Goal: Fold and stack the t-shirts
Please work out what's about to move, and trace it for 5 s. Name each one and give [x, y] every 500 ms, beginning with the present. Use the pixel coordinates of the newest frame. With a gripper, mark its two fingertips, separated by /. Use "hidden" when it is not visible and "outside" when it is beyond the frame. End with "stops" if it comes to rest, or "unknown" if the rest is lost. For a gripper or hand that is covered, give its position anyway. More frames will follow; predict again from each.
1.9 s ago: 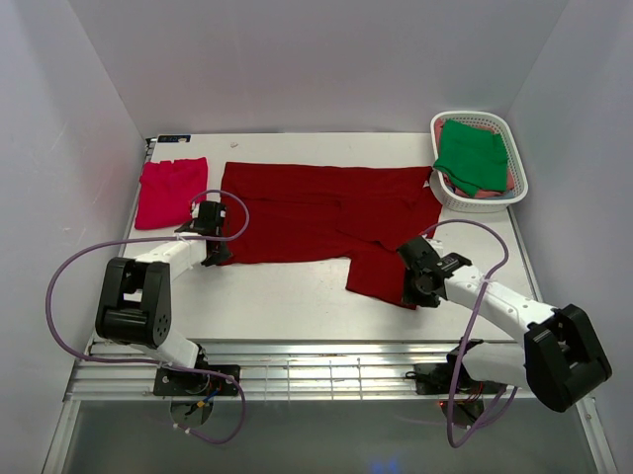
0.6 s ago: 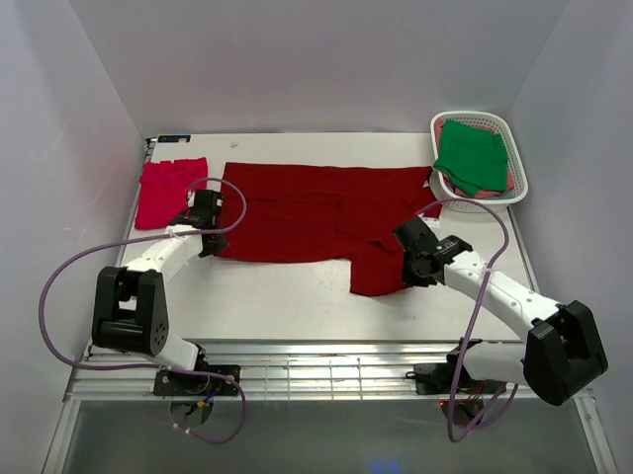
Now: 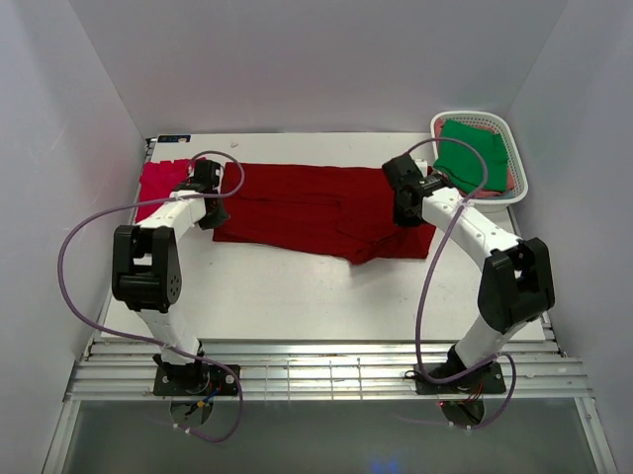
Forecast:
dark red t-shirt: [328, 209] [327, 203] [326, 198] [326, 196] [326, 196] [325, 203] [323, 218] [320, 237] [316, 255] stops
robot's left gripper: [215, 226]/[215, 226] [218, 190]/[218, 190] [218, 199]/[218, 199] [215, 193]/[222, 190] [204, 165]/[214, 161] [270, 197]/[270, 197] [263, 210]/[263, 210] [253, 245]/[253, 245] [283, 230]/[285, 230] [340, 268]/[341, 268] [354, 277]/[354, 277]
robot's right gripper: [409, 224]/[409, 224] [413, 181]/[413, 181] [415, 167]/[415, 167] [419, 177]/[424, 177] [419, 176]/[432, 177] [398, 212]/[398, 212] [397, 226]/[397, 226] [393, 277]/[393, 277] [378, 230]/[387, 230] [359, 221]/[370, 219] [360, 226]/[370, 224]

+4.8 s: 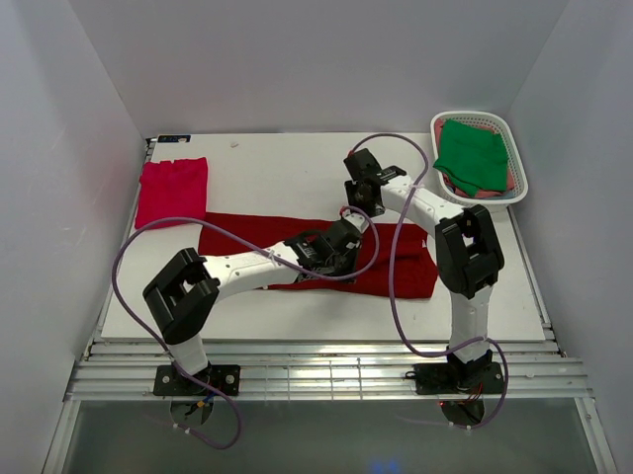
robot's left gripper: [353, 275]/[353, 275] [350, 282]/[350, 282] [344, 288]/[344, 288] [343, 289]/[343, 289] [343, 290]/[343, 290] [374, 271]/[374, 271] [385, 276]/[385, 276] [390, 280]/[390, 280] [391, 282]/[391, 282] stops
robot's right gripper: [358, 218]/[369, 215] [359, 231]/[369, 229] [362, 234]/[363, 234] [356, 217]/[356, 217] [346, 221]/[354, 220] [375, 203]/[386, 201] [395, 232]/[406, 231] [403, 238]/[414, 238] [409, 237]/[416, 237] [414, 231]/[414, 231] [414, 214]/[418, 214]

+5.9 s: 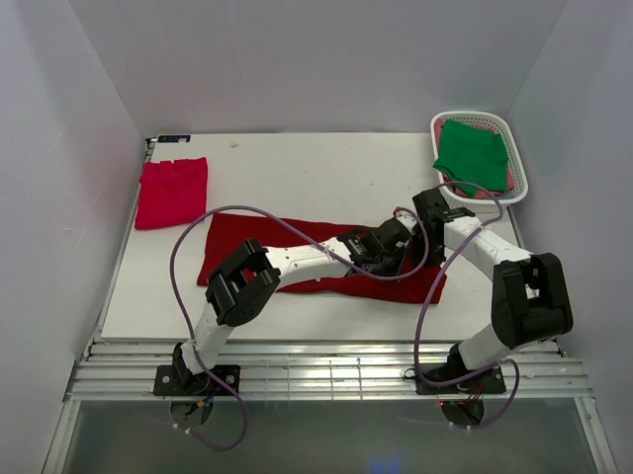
robot's left gripper: [396, 272]/[399, 273] [374, 254]/[376, 254] [365, 248]/[368, 249] [293, 215]/[293, 215] [244, 261]/[244, 261] [246, 263]/[246, 263] [261, 289]/[261, 289] [304, 307]/[304, 307] [332, 305]/[332, 305] [340, 262]/[340, 262] [317, 284]/[317, 284]
robot's right gripper: [416, 266]/[423, 266] [414, 275]/[421, 276] [415, 274]/[420, 275] [417, 273]/[417, 273] [412, 275]/[412, 275] [407, 273]/[407, 273] [393, 231]/[393, 231] [367, 195]/[367, 195] [344, 177]/[344, 177] [364, 130]/[364, 130] [341, 241]/[341, 241]

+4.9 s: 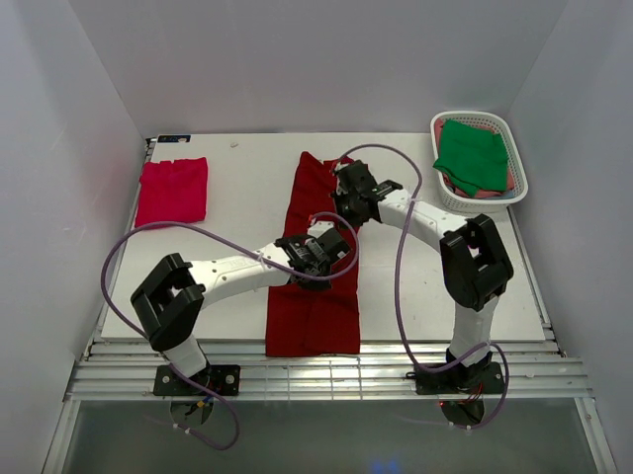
dark red t-shirt: [318, 257] [318, 257] [319, 251] [319, 237] stops
robot's left gripper: [318, 285]/[318, 285] [318, 284]/[318, 284] [319, 277]/[319, 277] [320, 259]/[320, 259] [323, 258]/[323, 258] [281, 262]/[297, 262] [266, 304]/[282, 303] [270, 310]/[285, 308] [272, 312]/[287, 309] [271, 317]/[284, 313] [276, 320]/[278, 319]
robot's right gripper: [340, 225]/[340, 225] [348, 251]/[348, 251] [345, 245]/[345, 245] [344, 226]/[344, 226] [351, 225]/[354, 224] [357, 281]/[370, 279] [348, 305]/[361, 303] [348, 312]/[361, 310] [357, 318]/[370, 316] [354, 319]/[366, 317] [353, 318]/[361, 317]

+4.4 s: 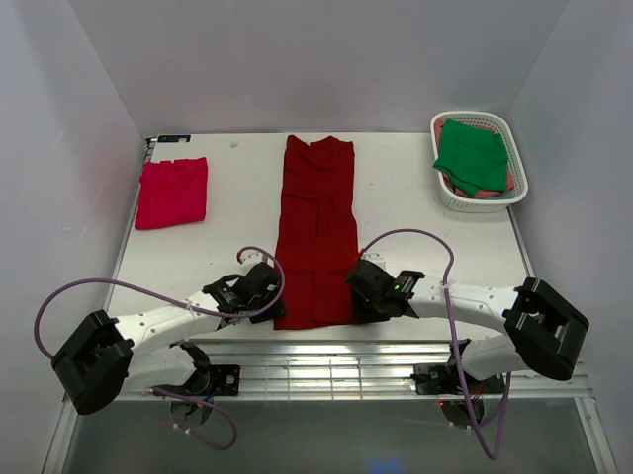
dark red t-shirt: [318, 234] [318, 236] [317, 239] [317, 245] [318, 231] [319, 217] [319, 212] stops
robot's left gripper: [271, 315]/[285, 311] [274, 319]/[279, 318] [277, 325]/[277, 325] [287, 309]/[287, 309] [292, 281]/[292, 281] [292, 243]/[292, 243] [281, 221]/[281, 221] [288, 216]/[288, 216] [255, 177]/[280, 169] [270, 248]/[293, 243] [270, 261]/[293, 255]
robot's right gripper: [354, 318]/[366, 317] [352, 318]/[363, 317] [354, 328]/[354, 328] [354, 326]/[354, 326] [360, 284]/[360, 284] [349, 245]/[349, 245] [349, 220]/[349, 220] [349, 216]/[350, 216] [353, 176]/[369, 174] [355, 236]/[369, 234] [360, 267]/[374, 267]

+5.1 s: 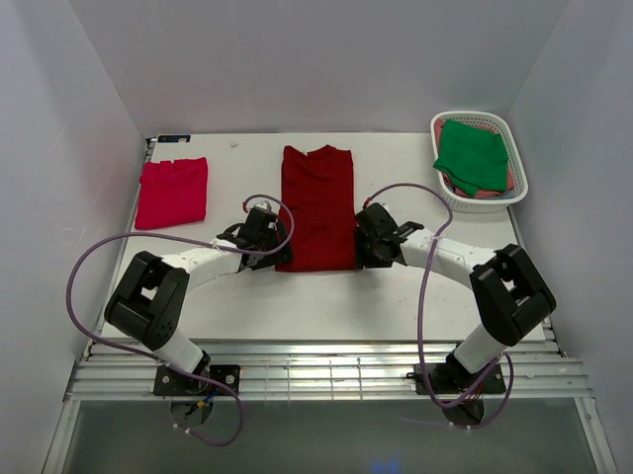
dark red t-shirt: [318, 210] [318, 211] [318, 212] [320, 231] [321, 259] [321, 244] [326, 237] [323, 233] [323, 228] [323, 220] [322, 219]
robot's left gripper: [270, 262]/[292, 256] [272, 263]/[294, 256] [280, 262]/[290, 259] [289, 281]/[289, 281] [280, 295]/[280, 295] [286, 266]/[286, 266] [294, 242]/[294, 242] [291, 222]/[291, 222] [293, 211]/[293, 211] [272, 188]/[298, 179] [266, 202]/[292, 195]
robot's right gripper: [358, 264]/[372, 264] [354, 264]/[367, 264] [357, 265]/[360, 265] [360, 285]/[360, 285] [359, 318]/[359, 318] [359, 271]/[359, 271] [370, 241]/[370, 241] [360, 212]/[360, 212] [359, 203]/[359, 203] [359, 176]/[374, 175] [347, 182]/[347, 182]

